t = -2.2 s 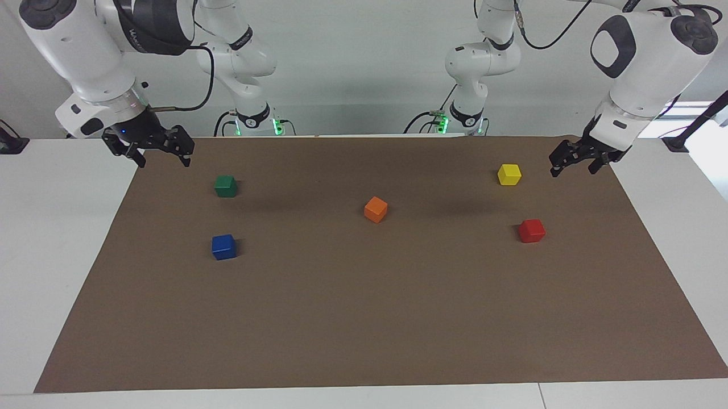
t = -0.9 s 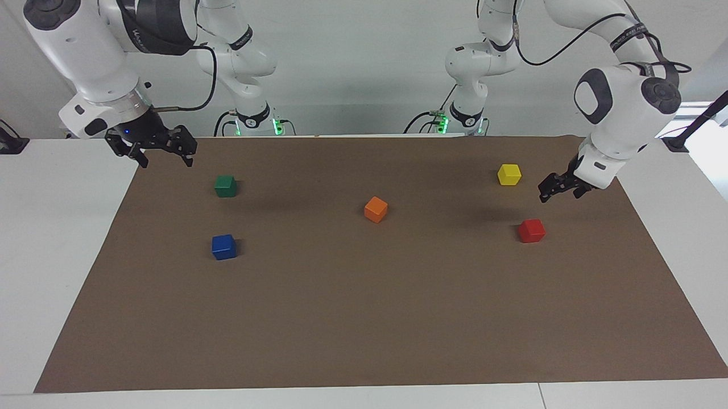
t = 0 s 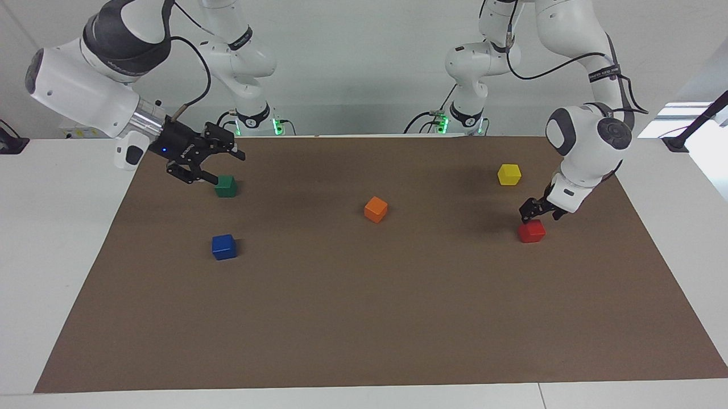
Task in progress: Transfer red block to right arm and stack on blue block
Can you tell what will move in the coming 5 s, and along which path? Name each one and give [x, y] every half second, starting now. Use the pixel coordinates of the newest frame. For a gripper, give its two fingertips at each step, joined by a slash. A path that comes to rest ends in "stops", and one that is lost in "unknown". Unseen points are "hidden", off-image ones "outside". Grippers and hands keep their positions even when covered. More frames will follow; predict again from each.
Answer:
red block: [531, 231] [531, 231] [531, 231] [531, 231] [525, 212] [510, 184] [477, 158] [446, 166] [427, 173] [396, 168] [384, 166]
robot's left gripper: [525, 222]/[554, 218] [523, 226]/[551, 222] [519, 231]/[547, 227] [522, 233]/[539, 229] [521, 225]/[536, 220] [512, 186]/[520, 175] [469, 164]/[471, 149] [445, 178]/[439, 160] [433, 186]/[422, 168] [399, 181]/[389, 163] [382, 175]/[375, 158]
robot's right gripper: [220, 180]/[244, 158] [256, 175]/[264, 147] [271, 188]/[260, 165] [289, 184]/[265, 165] [321, 178]/[296, 162] [333, 188]/[311, 175] [354, 189]/[337, 174] [361, 186]/[345, 171] [370, 188]/[356, 173] [377, 189]/[364, 173] [376, 190]/[362, 174]

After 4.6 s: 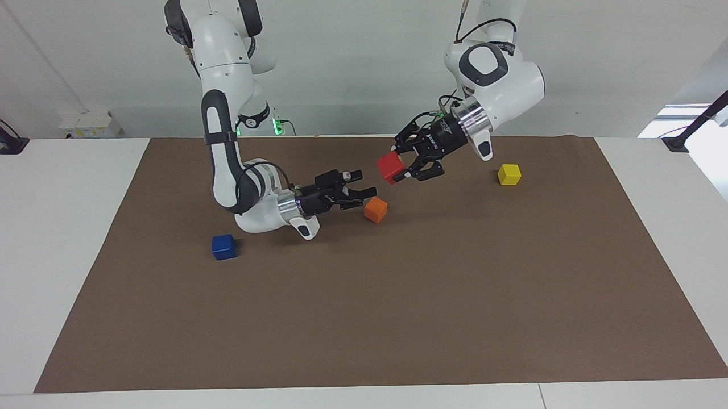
red block: [390, 167] [381, 165] [375, 170] [371, 173] [370, 174] [370, 175] [370, 177] [366, 180] [339, 182] [288, 191] [239, 201]
robot's left gripper: [393, 179]/[385, 161] [381, 174]/[374, 158] [378, 181]/[371, 165] [371, 185]/[364, 169] [372, 185]/[364, 169] [372, 186]/[365, 170] [374, 187]/[365, 170] [393, 196]/[377, 169] [427, 198]/[412, 172] [462, 183]/[459, 163] [496, 169]/[516, 162]
robot's right gripper: [376, 190]/[363, 174] [376, 190]/[362, 174] [377, 190]/[364, 174] [380, 189]/[368, 172] [381, 189]/[372, 176] [382, 188]/[375, 178] [382, 188]/[375, 178] [379, 187]/[373, 177] [351, 195]/[353, 183] [281, 208]/[290, 200] [233, 211]/[251, 210]

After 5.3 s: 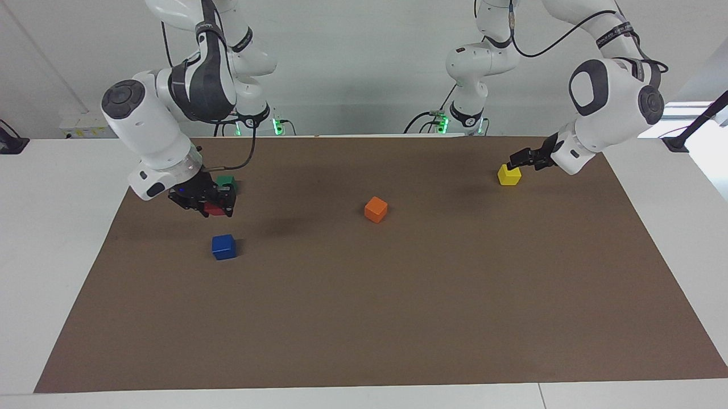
red block: [215, 204] [209, 223] [211, 238] [214, 234] [211, 234] [208, 237] [211, 240] stops
robot's left gripper: [511, 167]/[537, 167] [536, 160]/[569, 166] [549, 149]/[585, 151] [559, 165]/[594, 164] [553, 167]/[589, 167] [558, 163]/[594, 163] [559, 162]/[595, 162] [549, 165]/[586, 166] stops
robot's right gripper: [208, 214]/[229, 214] [201, 233]/[222, 232] [202, 249]/[223, 248] [208, 244]/[227, 243] [200, 243]/[220, 243] [199, 248]/[219, 247] [203, 249]/[223, 248] [208, 249]/[228, 248] stops

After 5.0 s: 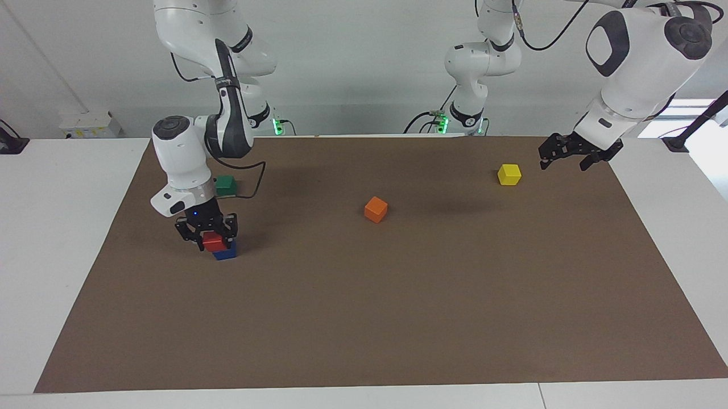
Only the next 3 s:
robot's right gripper: [203, 249]/[228, 247] [198, 245]/[232, 243] [190, 230]/[226, 227] [175, 195]/[214, 193] [163, 158]/[203, 156] [151, 162]/[192, 161] [152, 162]/[193, 161]

